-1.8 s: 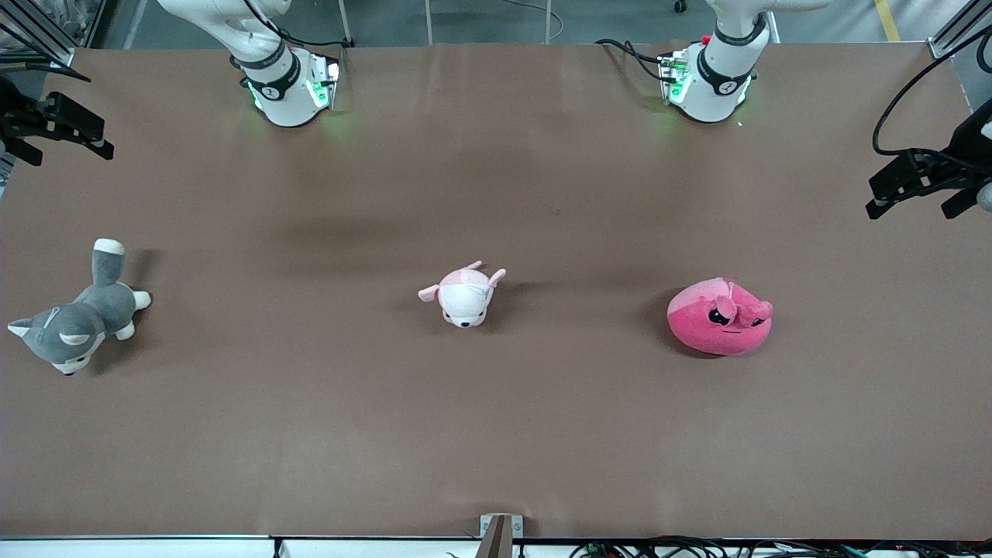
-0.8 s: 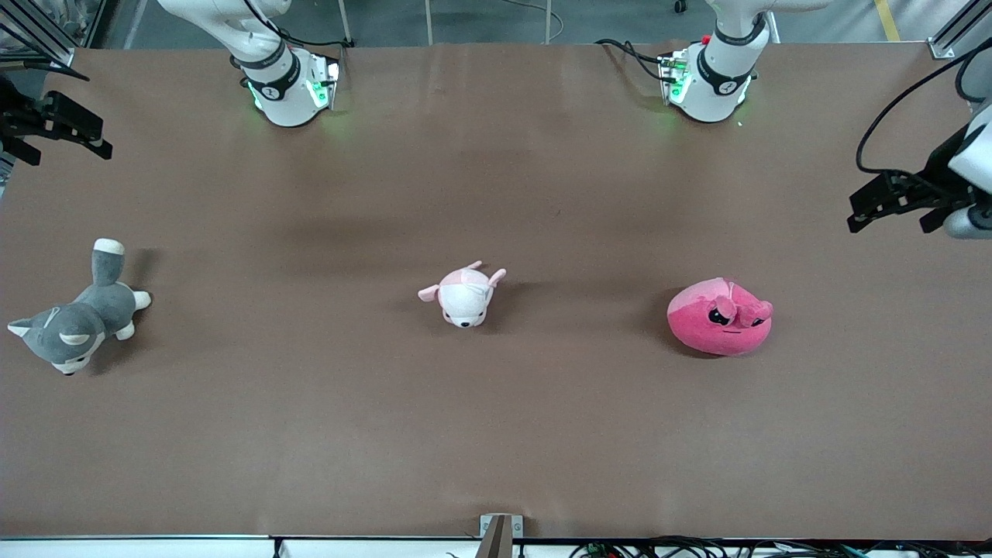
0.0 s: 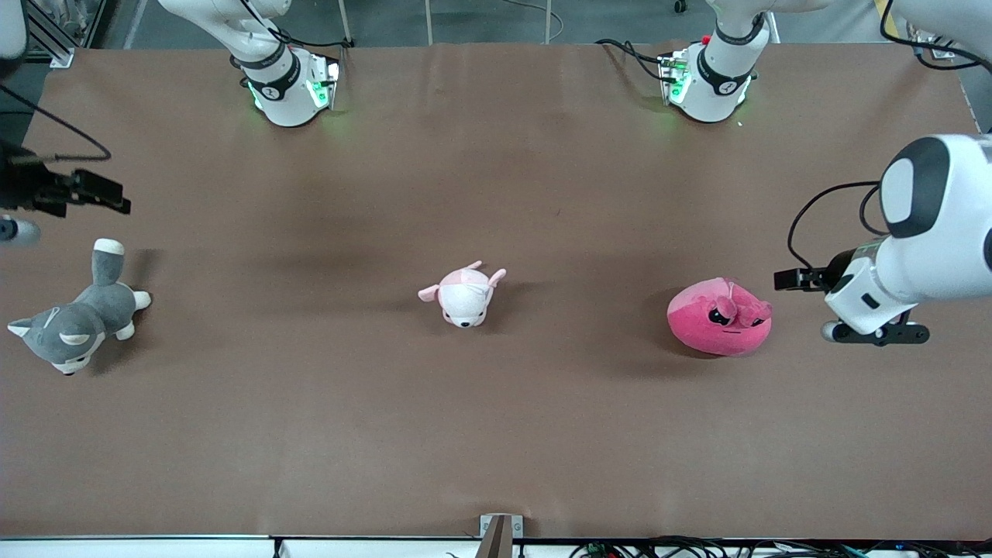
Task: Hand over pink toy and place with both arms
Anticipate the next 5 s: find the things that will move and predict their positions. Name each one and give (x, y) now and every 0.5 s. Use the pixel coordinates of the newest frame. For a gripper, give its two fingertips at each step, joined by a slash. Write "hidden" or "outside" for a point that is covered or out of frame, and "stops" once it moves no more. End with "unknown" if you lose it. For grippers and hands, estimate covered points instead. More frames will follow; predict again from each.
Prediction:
bright pink round plush toy: (719, 318) (719, 318) (719, 318) (713, 320) (707, 322) (692, 320) (593, 283) (495, 245) (432, 222) (415, 222) (406, 225)
robot's left gripper: (779, 286)/(831, 286) (760, 311)/(809, 311) (743, 316)/(790, 316) (748, 316)/(774, 316) (753, 318)/(761, 319) (723, 306)/(728, 306) (598, 260)/(603, 260) (466, 210)/(472, 209) (435, 192)/(441, 192) (414, 193)/(419, 192) (409, 194)/(414, 193)
robot's right gripper: (66, 212)/(126, 209) (66, 233)/(124, 231) (67, 231)/(125, 230) (68, 231)/(125, 229) (68, 230)/(125, 231) (80, 230)/(135, 238) (136, 227)/(187, 247) (204, 212)/(246, 245) (271, 185)/(296, 232) (343, 151)/(364, 200) (354, 154)/(375, 202)

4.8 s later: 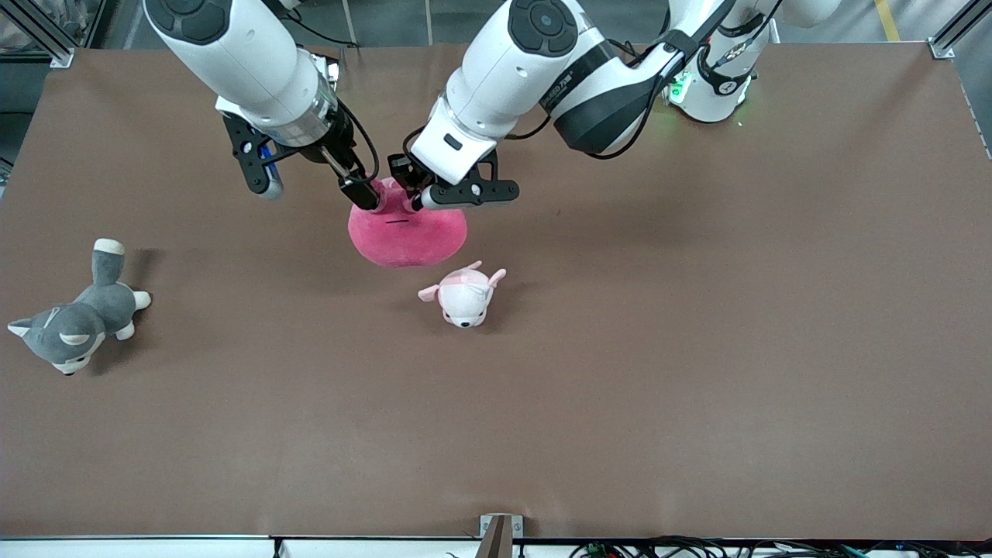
bright pink round plush toy: (406, 225) (407, 225) (407, 226) (402, 227) (394, 227) (386, 228) (327, 254) (244, 271) (242, 278) (253, 283) (253, 289)
robot's left gripper: (409, 192)/(414, 192) (408, 193)/(414, 193) (408, 193)/(413, 193) (407, 194)/(413, 194) (405, 195)/(410, 195) (394, 192)/(415, 192) (381, 169)/(438, 171) (528, 124)/(593, 130) (732, 146)/(800, 158) (766, 199)/(832, 203) (795, 209)/(859, 216)
robot's right gripper: (351, 148)/(372, 196) (363, 161)/(383, 208) (365, 167)/(384, 209) (367, 172)/(381, 207) (369, 188)/(373, 199) (367, 190)/(371, 199) (288, 218)/(294, 227) (192, 247)/(199, 253) (194, 249)/(201, 254) (214, 264)/(218, 267) (211, 271)/(227, 282)

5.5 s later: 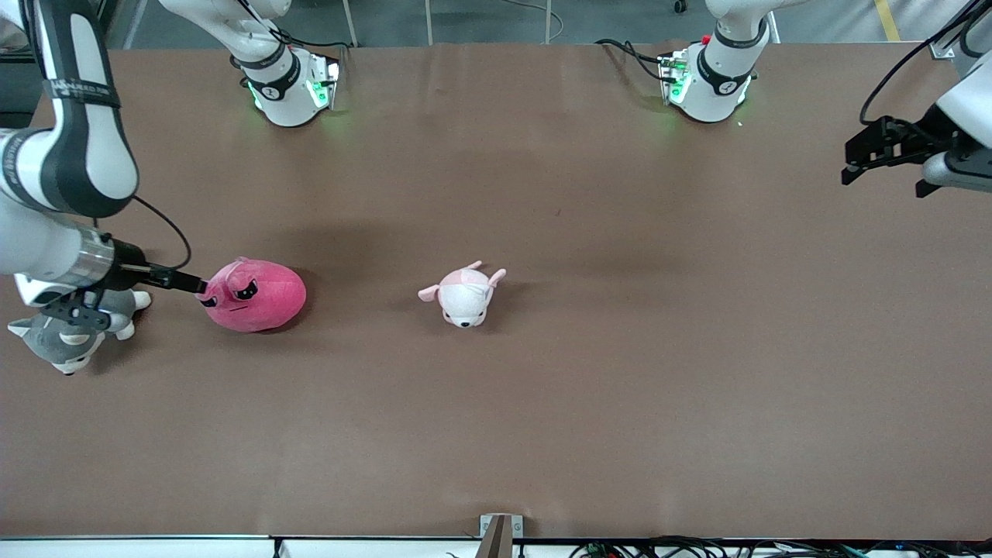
robot's left gripper: (847, 180)/(916, 191) (871, 186)/(940, 181) (884, 190)/(958, 199) (880, 201)/(950, 203) (876, 207)/(945, 209) (868, 210)/(936, 212) stops
robot's right gripper: (161, 277)/(201, 287) (67, 257)/(122, 259) (18, 232)/(83, 233) (36, 212)/(101, 210) (33, 180)/(100, 179) (43, 156)/(110, 156) (33, 140)/(101, 139) stops

